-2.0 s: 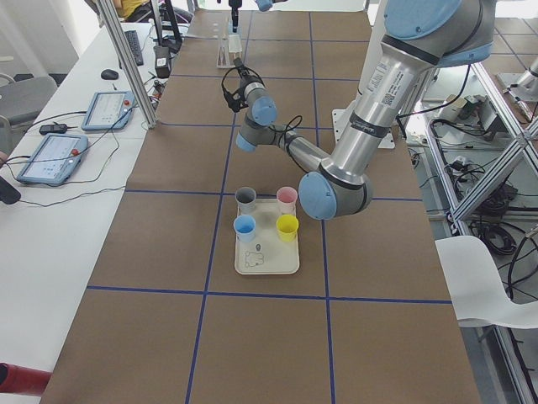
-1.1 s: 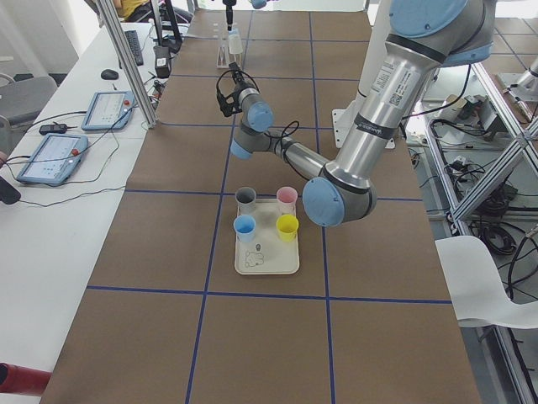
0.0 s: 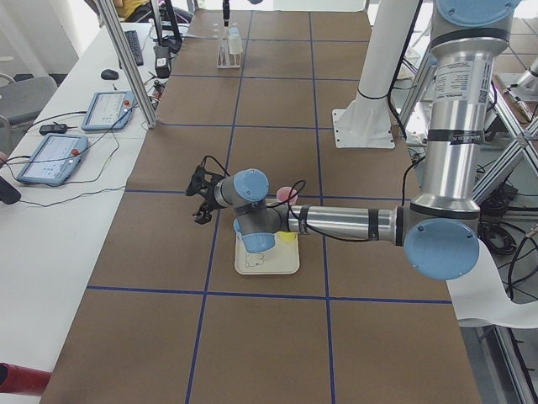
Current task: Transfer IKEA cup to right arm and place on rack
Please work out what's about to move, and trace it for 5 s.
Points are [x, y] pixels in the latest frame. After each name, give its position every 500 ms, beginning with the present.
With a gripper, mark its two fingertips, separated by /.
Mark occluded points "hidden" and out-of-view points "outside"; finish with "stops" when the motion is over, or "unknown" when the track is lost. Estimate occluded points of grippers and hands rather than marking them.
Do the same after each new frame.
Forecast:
robot's left gripper: [196, 222]/[206, 198] [208, 237]/[216, 214] [225, 235]/[231, 213] [235, 232]/[240, 210] [235, 230]/[240, 208] [238, 241]/[241, 219] [239, 242]/[242, 222] [242, 242]/[244, 225] [244, 236]/[244, 236] [237, 227]/[238, 226] [237, 179]/[237, 178]

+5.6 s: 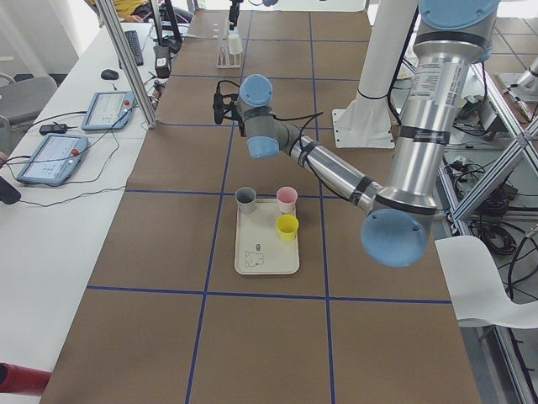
light blue cup: hidden hidden [253, 50] [253, 47] [254, 41] [255, 39] [257, 36] [258, 35] stops
robot's left gripper: [243, 120]/[243, 119] [253, 82]/[253, 81] [258, 65]/[257, 64] [257, 52]/[257, 52] [259, 49]/[259, 49] [262, 46]/[262, 46] [262, 44]/[262, 43] [263, 42]/[262, 41] stops
robot's right gripper: [233, 32]/[236, 28] [234, 34]/[240, 35] [239, 24]/[247, 35] [247, 18]/[254, 36] [252, 18]/[258, 38] [252, 18]/[258, 39] [253, 19]/[259, 40] [254, 19]/[260, 40] stops

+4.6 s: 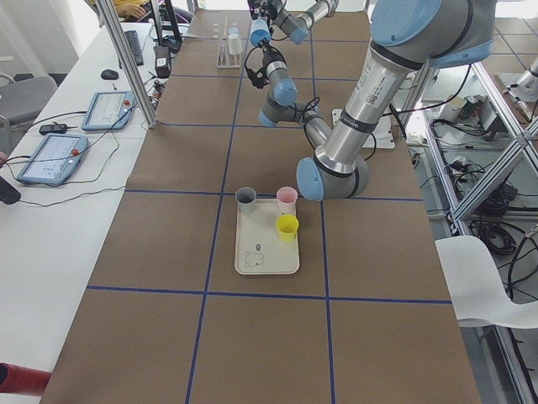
light blue cup: [260, 33] [259, 30] [257, 28] [254, 25] [242, 20] [231, 15] [230, 2] [236, 4] [242, 7] [242, 11] [240, 14]
robot's left gripper: [265, 40]/[264, 40] [265, 41]/[263, 38] [268, 49]/[258, 34] [265, 57]/[254, 40] [263, 58]/[253, 41] [262, 60]/[252, 43] [262, 61]/[252, 44] [262, 63]/[251, 46] stops
robot's right gripper: [254, 20]/[260, 41] [256, 24]/[260, 39] [256, 21]/[260, 37] [252, 15]/[255, 30] [242, 14]/[243, 26] [228, 8]/[229, 14] outside outside [241, 4]/[242, 4] [240, 13]/[240, 11] [237, 14]/[237, 11]

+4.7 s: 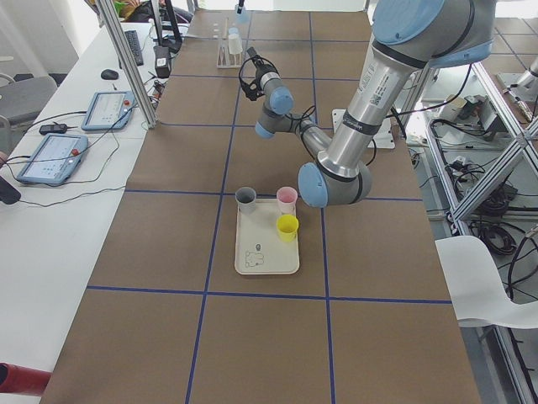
light blue cup: [241, 13] [239, 14] [237, 15] [235, 18] [235, 20] [235, 22] [234, 24] [234, 27] stops
robot's left gripper: [262, 66]/[251, 49] [262, 67]/[251, 50] [261, 67]/[251, 51] [261, 67]/[251, 50] [261, 67]/[251, 50] [261, 67]/[251, 50] [261, 67]/[251, 51] [261, 67]/[251, 50] [256, 68]/[247, 50] [240, 97]/[235, 75] [231, 146]/[232, 120]
robot's right gripper: [239, 14]/[239, 12] [236, 14]/[236, 11] [235, 15]/[234, 11] [235, 18]/[235, 15] [235, 21]/[235, 17] [234, 22]/[234, 19] [232, 24]/[233, 20] [231, 24]/[231, 19] [230, 21]/[231, 16] [230, 12]/[233, 8] [234, 10]/[238, 7]

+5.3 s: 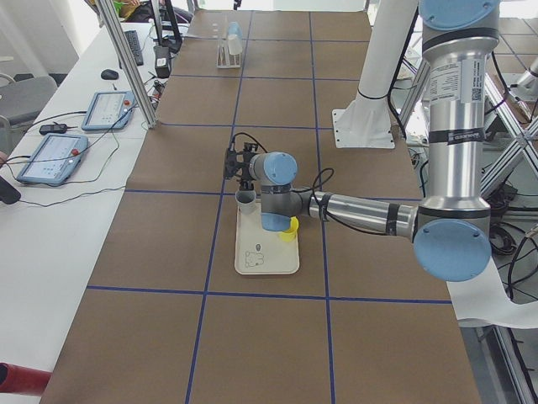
yellow cup: [288, 228] [288, 228] [288, 228] [288, 228] [288, 228] [288, 227] [288, 226] [285, 222] [278, 212] [260, 143] [247, 88]
robot's left gripper: [239, 177]/[241, 151] [252, 202]/[253, 176] [265, 230]/[267, 206] [279, 237]/[280, 213] [288, 238]/[288, 215] [289, 243]/[288, 221] [290, 238]/[289, 225] [289, 228]/[289, 228] [276, 211]/[276, 210] [248, 152]/[248, 152] [251, 92]/[251, 91]
robot's right gripper: [236, 11]/[239, 8] [237, 12]/[240, 9] [238, 13]/[240, 10] [239, 14]/[242, 11] [241, 15]/[242, 13] [241, 16]/[243, 13] [241, 16]/[243, 13] [241, 16]/[243, 13] [241, 16]/[242, 13] [243, 27]/[245, 26] [240, 30]/[245, 33]

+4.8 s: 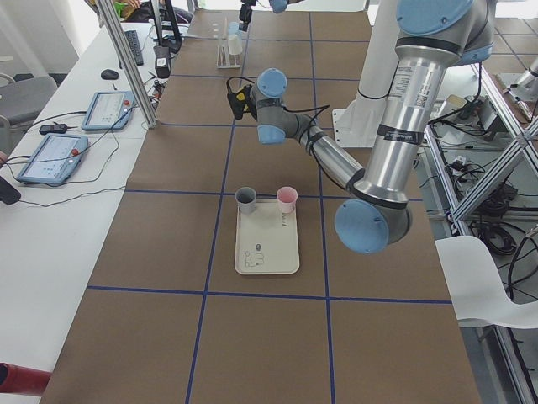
yellow cup: [247, 95] [247, 72] [247, 53] [248, 41] [249, 33] [251, 30] [254, 28] [255, 27] [257, 26] [259, 25] [262, 23]
robot's left gripper: [249, 109]/[249, 108] [251, 69]/[250, 68] [251, 60]/[251, 60] [252, 47]/[251, 47] [254, 38]/[253, 37] [257, 35]/[256, 34] [259, 33]/[258, 32] [261, 31]/[261, 31] [263, 31]/[263, 31] [264, 31]/[263, 30] [269, 40]/[258, 25]
robot's right gripper: [241, 31]/[245, 32] [240, 22]/[247, 30] [241, 12]/[249, 26] [249, 12]/[257, 32] [251, 11]/[259, 33] [251, 11]/[259, 32] [251, 10]/[259, 32] [251, 11]/[259, 33] [252, 12]/[260, 33] [253, 16]/[259, 31] [255, 16]/[260, 31]

